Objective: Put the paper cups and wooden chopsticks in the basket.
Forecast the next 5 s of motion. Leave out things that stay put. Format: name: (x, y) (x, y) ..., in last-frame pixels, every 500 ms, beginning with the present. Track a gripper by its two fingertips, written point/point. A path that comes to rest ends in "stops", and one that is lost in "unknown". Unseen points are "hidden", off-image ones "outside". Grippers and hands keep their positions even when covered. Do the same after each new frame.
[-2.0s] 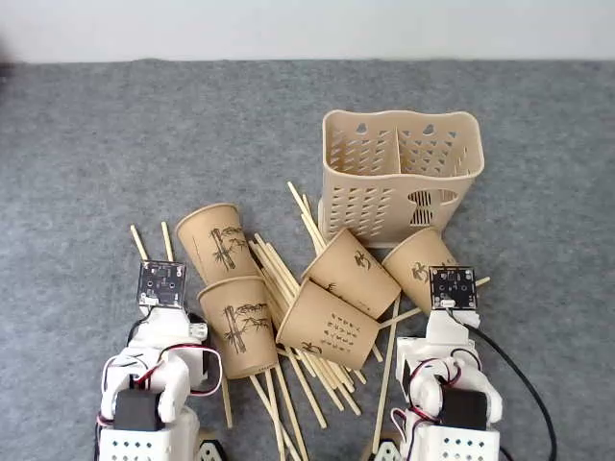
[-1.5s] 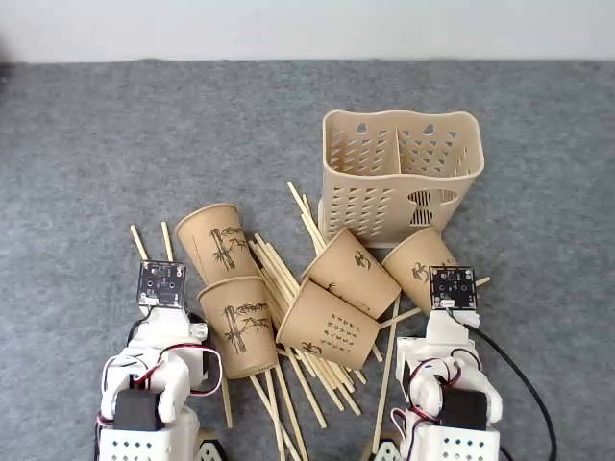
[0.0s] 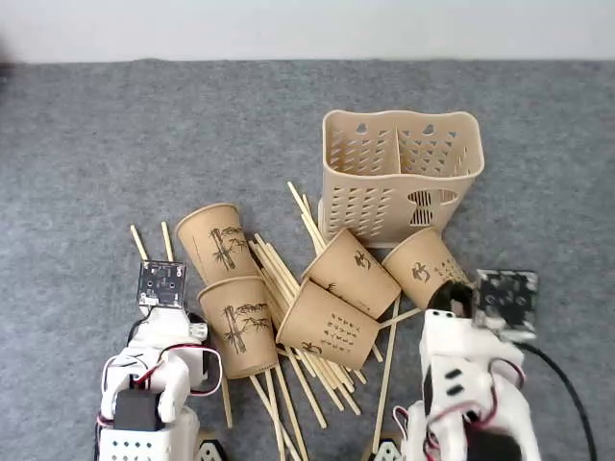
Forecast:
brown paper cup: (352, 274) (352, 274) (352, 274) hidden (352, 274) (352, 275) (354, 279) (356, 283) (360, 287) (366, 285) (360, 275)
brown paper cup: (326, 325) (326, 325) (326, 325) (326, 325) (326, 325) (326, 326) (325, 350) (324, 390) (322, 425) (319, 439) (320, 433)
brown paper cup: (430, 274) (430, 274) hidden (430, 274) (430, 274) (430, 274) (439, 271) (454, 267) (465, 263) stops
right gripper: (449, 283)/(461, 284) (436, 271)/(448, 272) (387, 265)/(399, 265) (313, 279)/(325, 278) (306, 257)/(339, 252) (316, 259)/(369, 253) (321, 261)/(378, 253) (323, 260)/(376, 249) (324, 264)/(374, 251) (324, 283)/(369, 272) (343, 272)/(378, 265)

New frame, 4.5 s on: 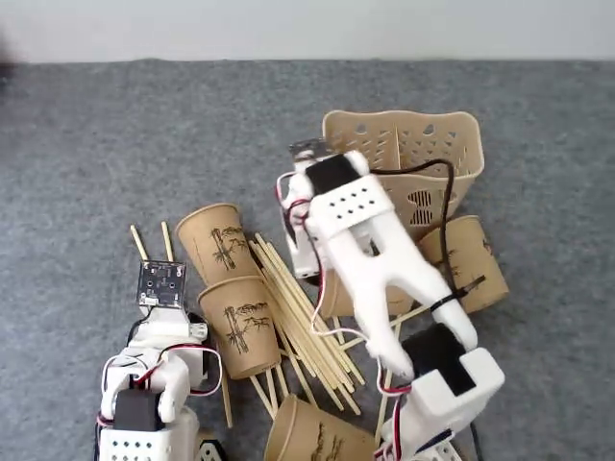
brown paper cup: (365, 285) (362, 276) (347, 269) (349, 271) (351, 273) (352, 274) (352, 272) (352, 271) (351, 271) (345, 268) (353, 225)
right gripper: (322, 283)/(368, 273) (342, 273)/(379, 265) (349, 265)/(379, 260) (356, 270)/(385, 265) (363, 276)/(392, 270) (368, 276)/(396, 269) (369, 264)/(396, 259) (382, 260)/(408, 257) (378, 277)/(401, 273) (379, 267)/(390, 266) (391, 233)/(401, 234)

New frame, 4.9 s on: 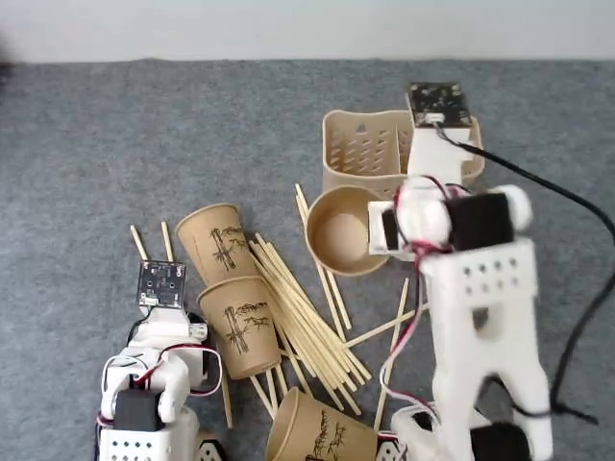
brown paper cup: (349, 231) (381, 181) (429, 143) (431, 148) (434, 153) (437, 158) stops
left gripper: (177, 331)/(186, 332) (177, 331)/(186, 332) (177, 331)/(186, 332) (177, 331)/(186, 332) (177, 331)/(186, 332) (177, 331)/(186, 332) (177, 331)/(186, 332) (177, 331)/(186, 332) (168, 333)/(177, 332) (145, 337)/(154, 334) (123, 343)/(132, 339)
right gripper: (386, 239)/(396, 239) (423, 196)/(434, 197) (455, 161)/(467, 164) (451, 169)/(468, 171) (447, 177)/(470, 178) (443, 184)/(471, 184) (354, 246)/(378, 240) (300, 286)/(322, 276) (287, 294)/(318, 282) (253, 313)/(297, 296) (221, 330)/(270, 309)

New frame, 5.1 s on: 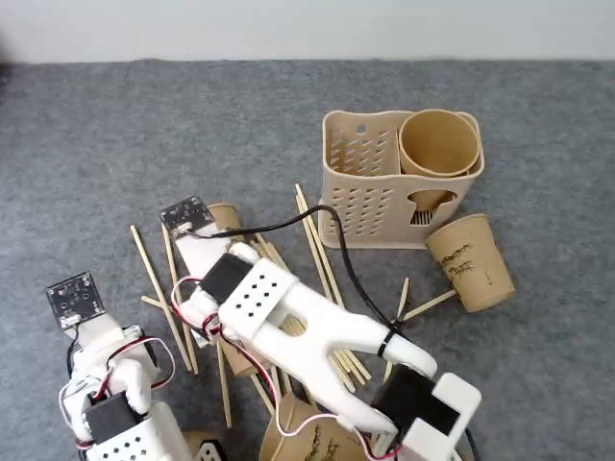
brown paper cup: (313, 441) (315, 435) (316, 429) stops
brown paper cup: (237, 326) (244, 317) (251, 309) (290, 266) (377, 171) (449, 96) (463, 108) (452, 135) (440, 149) stops
right gripper: (214, 333)/(264, 311) (220, 323)/(270, 302) (226, 313)/(276, 292) (263, 270)/(315, 253) (346, 176)/(404, 169) (415, 102)/(478, 104) (425, 115)/(489, 123) (431, 138)/(505, 144) (440, 194)/(516, 194) (451, 269)/(520, 263) (449, 267)/(513, 266)

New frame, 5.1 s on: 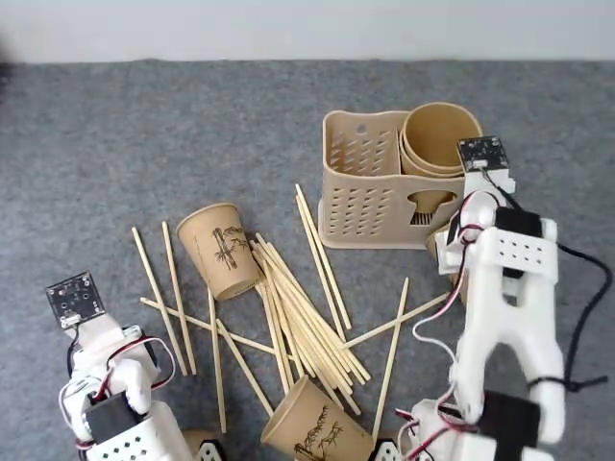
brown paper cup: (470, 262) (482, 264) (485, 267) (492, 273) (495, 271) (497, 268) (517, 260) (553, 208) (519, 130) (474, 107) (456, 120)
right gripper: (449, 266)/(512, 266) (449, 263)/(514, 265) (450, 269)/(517, 271) (460, 278)/(523, 282) (464, 274)/(524, 284) (468, 270)/(524, 285) (489, 259)/(543, 279) (519, 209)/(580, 229) (480, 139)/(551, 148) (439, 122)/(520, 125) (430, 138)/(517, 143)

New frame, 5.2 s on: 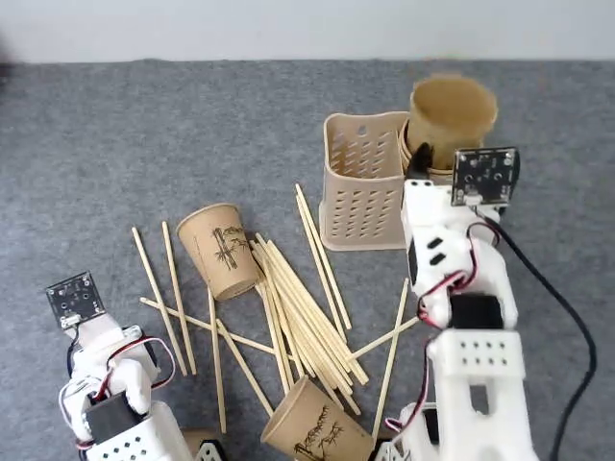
brown paper cup: (449, 125) (442, 143) stops
brown paper cup: (218, 250) (218, 250) (218, 250) (218, 250) (218, 250) (218, 250) (218, 250) (218, 250) (213, 235) (206, 216) (201, 202)
right gripper: (426, 145)/(516, 151) (420, 168)/(498, 172) (381, 242)/(411, 237) (353, 334)/(373, 322) (337, 330)/(357, 321) (273, 304)/(302, 288) (214, 279)/(260, 255) (193, 260)/(243, 234) (186, 241)/(235, 215) (180, 221)/(230, 196) (176, 206)/(225, 181)

